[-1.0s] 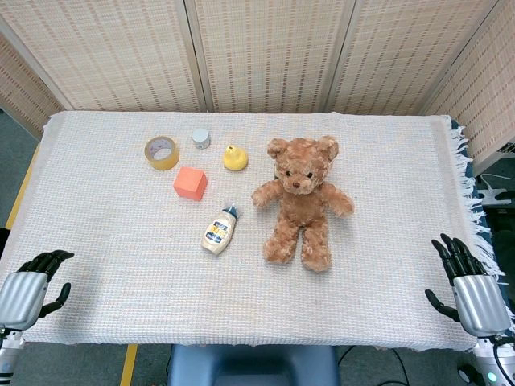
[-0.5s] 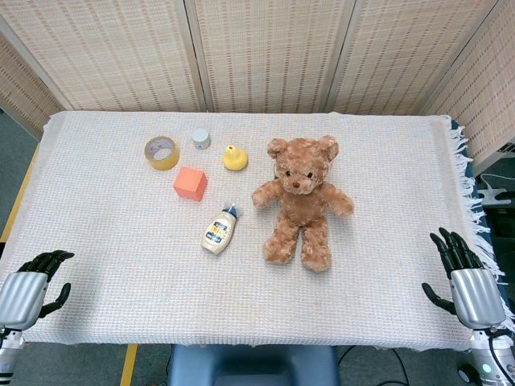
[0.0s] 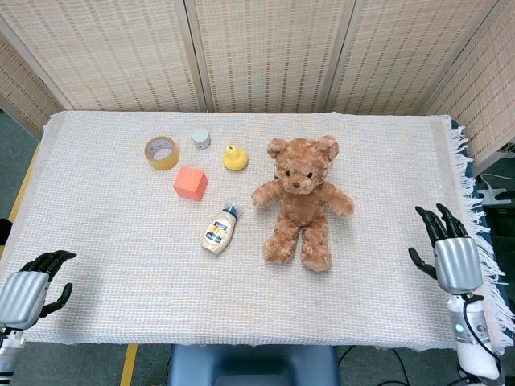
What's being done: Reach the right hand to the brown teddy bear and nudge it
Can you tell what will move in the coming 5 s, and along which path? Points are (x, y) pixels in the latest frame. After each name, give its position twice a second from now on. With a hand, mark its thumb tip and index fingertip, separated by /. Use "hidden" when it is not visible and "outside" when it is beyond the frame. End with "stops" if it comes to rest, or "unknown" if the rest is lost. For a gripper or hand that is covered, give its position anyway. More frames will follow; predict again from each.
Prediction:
brown teddy bear: (303, 200) (303, 200) (303, 200) (303, 200) (302, 200) (302, 200) (306, 199) (312, 199) stops
right robot hand: (410, 249)/(417, 207) (375, 232)/(372, 199) (358, 227)/(353, 196) (349, 220)/(344, 192) (346, 216)/(341, 190) (346, 212)/(342, 189) (352, 206)/(349, 183) (357, 211)/(355, 188) stops

